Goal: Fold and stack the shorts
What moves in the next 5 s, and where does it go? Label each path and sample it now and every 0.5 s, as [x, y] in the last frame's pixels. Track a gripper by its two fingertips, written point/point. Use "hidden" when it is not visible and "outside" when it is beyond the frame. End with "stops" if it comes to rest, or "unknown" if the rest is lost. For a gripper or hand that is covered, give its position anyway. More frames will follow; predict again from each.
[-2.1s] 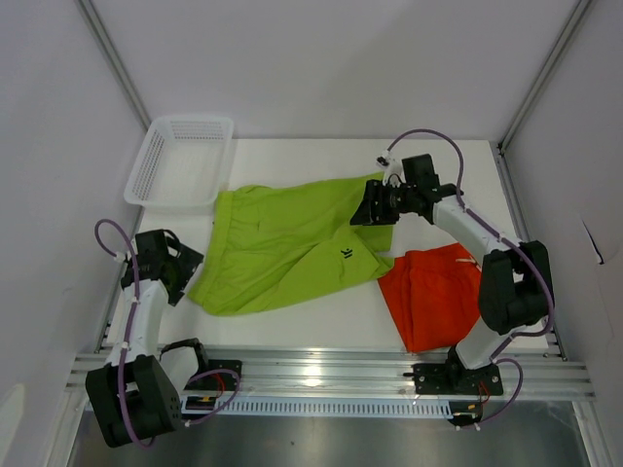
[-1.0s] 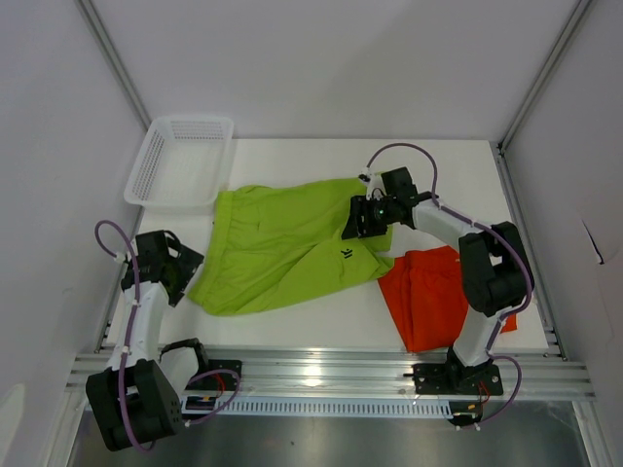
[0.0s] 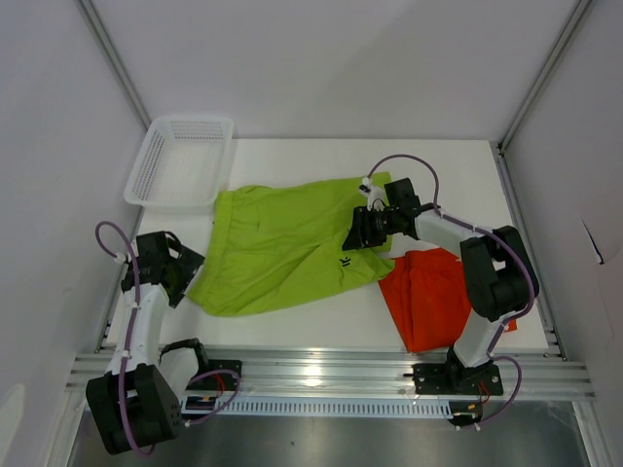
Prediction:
lime green shorts: [290, 243] [290, 243] [290, 243] [291, 242] [303, 228] [311, 217] [311, 217] [313, 215] [316, 212] stops
robot's left gripper: [183, 293]/[200, 264] [183, 293]/[200, 264] [183, 293]/[200, 264] [183, 293]/[200, 264] [183, 293]/[201, 264] [207, 281]/[232, 260] [236, 279]/[262, 269] [244, 289]/[260, 283] [265, 293]/[265, 293] [267, 255]/[267, 255] [242, 215]/[242, 215]
robot's right gripper: [343, 248]/[351, 247] [341, 250]/[348, 250] [338, 252]/[349, 251] [340, 253]/[345, 252] [362, 222]/[362, 222] [379, 212]/[379, 212] [378, 213]/[378, 213] [378, 214]/[378, 214] [378, 214]/[378, 214] [379, 214]/[379, 214] [395, 209]/[395, 209]

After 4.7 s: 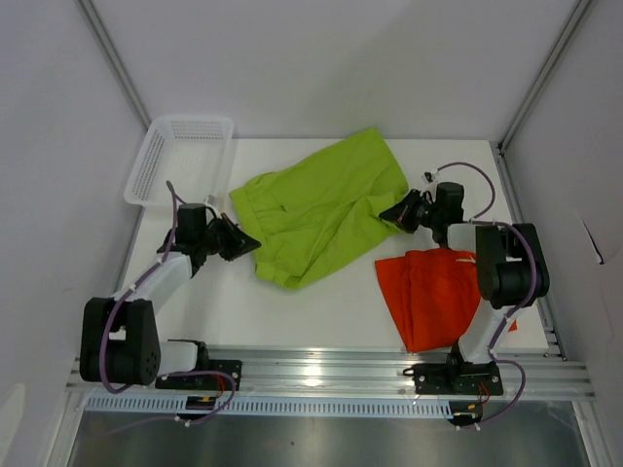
robot's left gripper: [259, 244]/[259, 244] [242, 219]/[243, 217] [242, 273]/[258, 258] [249, 287]/[265, 274] [257, 284]/[272, 272] [268, 279]/[276, 273] [278, 283]/[278, 283] [253, 253]/[253, 253] [233, 220]/[233, 220] [245, 215]/[249, 206] [245, 226]/[257, 207]
robot's right gripper: [381, 214]/[381, 214] [396, 208]/[396, 208] [395, 208]/[395, 208] [394, 208]/[394, 208] [393, 209]/[393, 209] [392, 209]/[392, 209] [391, 210]/[391, 210] [399, 204]/[399, 204] stops

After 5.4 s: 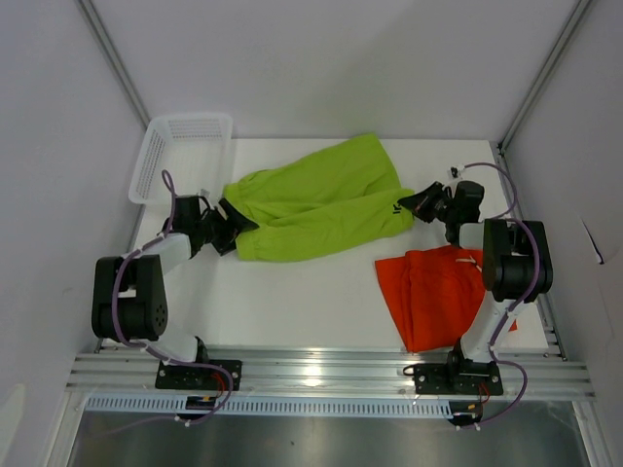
lime green shorts: [322, 202] [322, 203] [321, 204] [321, 205] [322, 203] [322, 201] [322, 200] [323, 200] [323, 200] [316, 195] [306, 187]
robot's left gripper: [244, 242]/[258, 226] [245, 252]/[258, 240] [245, 245]/[252, 238] [245, 254]/[255, 245] [251, 254]/[251, 254] [252, 228]/[252, 228] [247, 240]/[257, 229] [249, 244]/[254, 238] [253, 240]/[253, 240] [259, 227]/[259, 227] [236, 171]/[236, 171]
robot's right gripper: [400, 200]/[400, 200] [400, 201]/[400, 201] [399, 204]/[399, 204] [399, 202]/[399, 202] [399, 205]/[399, 205] [400, 206]/[400, 206] [403, 206]/[403, 206] [404, 206]/[404, 206] [404, 206]/[404, 206] [410, 192]/[410, 192] [444, 150]/[444, 150]

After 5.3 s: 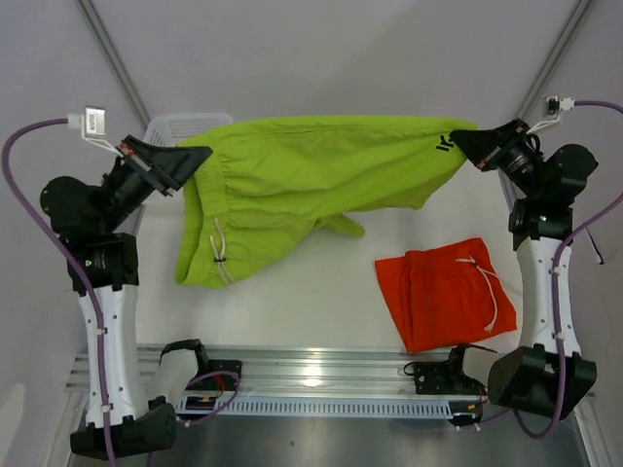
lime green shorts: [302, 184] [311, 195] [317, 192] [312, 172] [314, 196] [316, 242] [313, 257] [314, 245] stops
robot's left gripper: [210, 146]/[210, 146] [193, 145]/[193, 145] [180, 111]/[180, 111] [188, 124]/[188, 124] [187, 154]/[187, 154] [174, 98]/[174, 98] [237, 192]/[237, 192] [247, 159]/[247, 159] [252, 143]/[260, 124] [255, 151]/[272, 134] [234, 203]/[261, 190]
robot's right gripper: [454, 131]/[454, 131] [494, 132]/[494, 132] [492, 109]/[492, 109] [461, 107]/[461, 107] [487, 138]/[487, 138] [485, 88]/[485, 88] [420, 181]/[420, 181] [418, 171]/[418, 171] [417, 137]/[430, 154] [413, 148]/[430, 162] [370, 198]/[394, 206]

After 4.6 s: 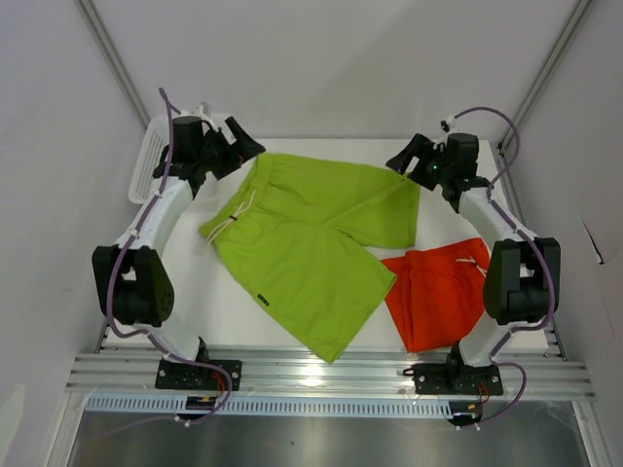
robot's left gripper: [242, 165]/[264, 150] [235, 209]/[264, 198] [231, 228]/[260, 218] [231, 234]/[259, 224] [230, 232]/[259, 222] [230, 233]/[259, 223] [230, 233]/[259, 223] [230, 232]/[259, 222] [230, 232]/[259, 222] [246, 223]/[274, 214] [292, 202]/[316, 193]
robot's right gripper: [389, 164]/[409, 175] [381, 200]/[402, 208] [402, 180]/[419, 192] [402, 189]/[407, 193] [403, 191]/[414, 203] [405, 198]/[410, 203] [408, 198]/[408, 198] [421, 205]/[421, 205] [413, 205]/[423, 215] [408, 220]/[417, 227] [407, 233]/[417, 240]

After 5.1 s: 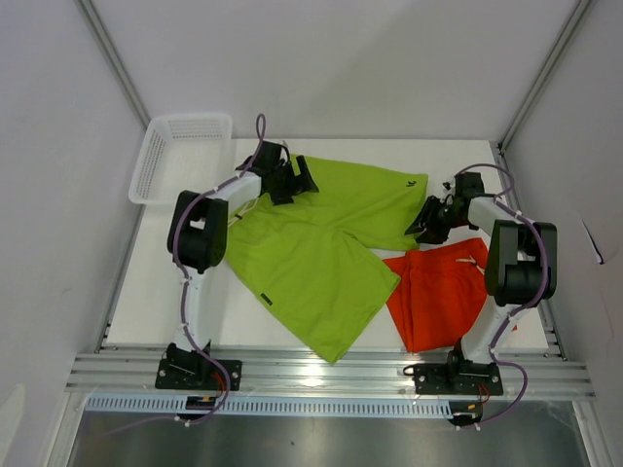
robot's left gripper: [295, 202]/[318, 192] [286, 193]/[304, 177] [277, 190]/[294, 172] [277, 190]/[294, 172] [277, 189]/[295, 171] [275, 200]/[294, 184] [230, 198]/[259, 185] [212, 241]/[242, 227] [199, 251]/[223, 230] [202, 245]/[224, 224] [192, 215]/[208, 194]
robot's right gripper: [406, 233]/[415, 240] [395, 237]/[403, 243] [395, 231]/[395, 231] [397, 255]/[397, 255] [403, 249]/[412, 254] [388, 229]/[406, 236] [350, 249]/[377, 251] [319, 309]/[347, 296] [327, 348]/[346, 330] [323, 349]/[340, 330] [322, 322]/[341, 305]

